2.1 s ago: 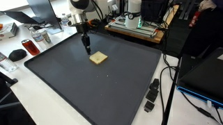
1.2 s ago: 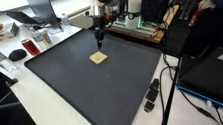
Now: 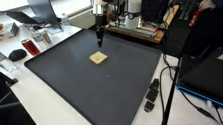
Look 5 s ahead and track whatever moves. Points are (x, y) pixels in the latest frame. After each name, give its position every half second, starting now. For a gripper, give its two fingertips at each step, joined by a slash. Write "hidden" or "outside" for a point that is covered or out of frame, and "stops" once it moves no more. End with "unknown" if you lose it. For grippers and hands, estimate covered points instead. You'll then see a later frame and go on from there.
gripper: (101, 44)/(100, 44) (102, 44)/(102, 45) (100, 43)/(100, 44) (100, 44)/(102, 44) (100, 44)/(101, 45) (103, 44)/(105, 46) (110, 46)/(113, 47) (107, 47)/(109, 49) (101, 48)/(103, 49) (98, 48)/(99, 50) (96, 50)/(97, 52)

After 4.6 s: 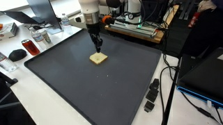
gripper: (97, 49)/(99, 50) (95, 51)/(96, 52) (94, 52)/(95, 54) (93, 53)/(94, 54) (93, 54)/(94, 56) (93, 55)/(94, 57) (93, 55)/(94, 57) (93, 56)/(95, 57) (93, 56)/(95, 57) (93, 56)/(94, 57) (93, 56)/(93, 58)

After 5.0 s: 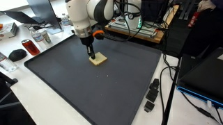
gripper: (93, 56)/(93, 58) (93, 56)/(94, 58) (93, 56)/(94, 58) (93, 57)/(95, 58) (96, 54)/(98, 55) (96, 51)/(99, 52) (95, 49)/(97, 50) (95, 49)/(97, 50) (98, 49)/(100, 51) (100, 47)/(102, 49) (104, 49)/(105, 52)

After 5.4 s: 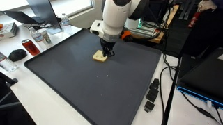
gripper: (104, 53)/(105, 55) (99, 52)/(100, 55) (94, 52)/(95, 54) (89, 52)/(90, 53) (85, 51)/(87, 52) (83, 50)/(85, 51) (84, 52)/(85, 52) (85, 51)/(86, 51) (87, 48)/(88, 48) (91, 46)/(92, 46) (94, 43)/(95, 43)

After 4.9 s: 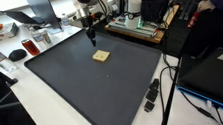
gripper: (94, 44)/(95, 44) (98, 41)/(98, 40) (101, 40)/(101, 40) (100, 40)/(100, 40) (100, 39)/(100, 40) (97, 38)/(98, 38) (100, 39)/(101, 39) (103, 40)/(105, 40) (105, 40)/(107, 41) (108, 41)/(110, 42) (106, 42)/(108, 43)

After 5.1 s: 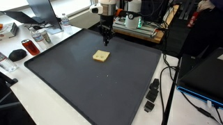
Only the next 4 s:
gripper: (105, 42)/(107, 43) (102, 45)/(104, 47) (101, 49)/(103, 50) (101, 50)/(103, 52) (101, 52)/(103, 53) stops

